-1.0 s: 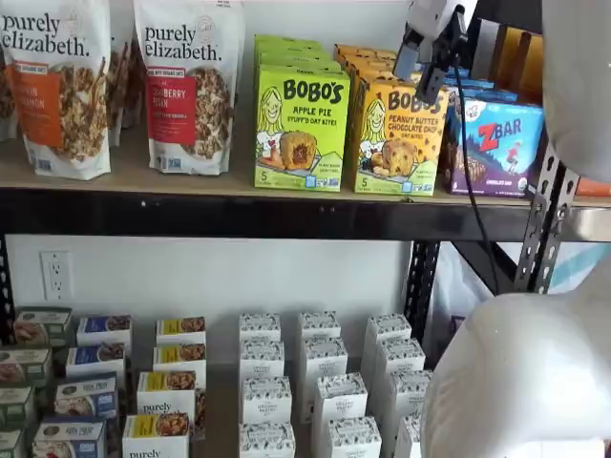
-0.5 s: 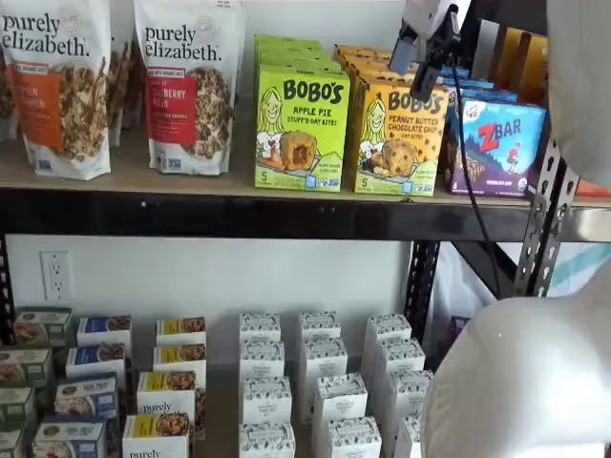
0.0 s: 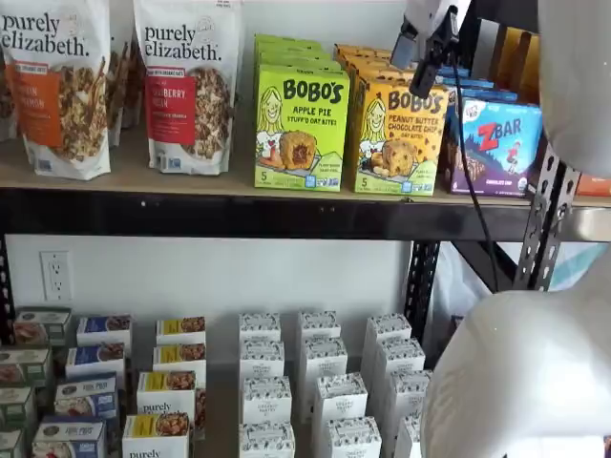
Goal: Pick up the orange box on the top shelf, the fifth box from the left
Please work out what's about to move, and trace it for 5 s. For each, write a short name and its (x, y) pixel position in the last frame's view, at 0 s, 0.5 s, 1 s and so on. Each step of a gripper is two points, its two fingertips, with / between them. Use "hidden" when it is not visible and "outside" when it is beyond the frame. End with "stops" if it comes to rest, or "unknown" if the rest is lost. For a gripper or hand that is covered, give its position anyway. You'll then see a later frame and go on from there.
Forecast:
robot gripper: (398, 67)/(418, 95) (399, 69)/(418, 98) (400, 71)/(417, 101) (397, 81)/(415, 110) (395, 89)/(413, 118) (392, 95)/(410, 125) (392, 100)/(406, 127) (394, 106)/(403, 126) (395, 112)/(401, 125) stops

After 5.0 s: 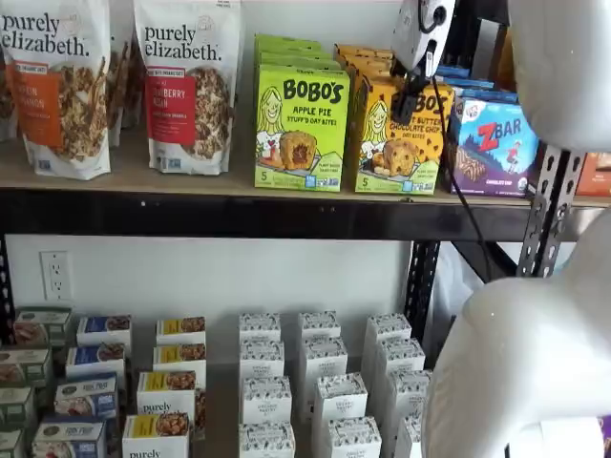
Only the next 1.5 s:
orange Bobo's oat bites box: (402, 135) (411, 127) (421, 129) (439, 145)
robot gripper: (396, 109)/(401, 121) (404, 101)/(410, 114) (414, 100)/(420, 114) (432, 113)/(438, 128)

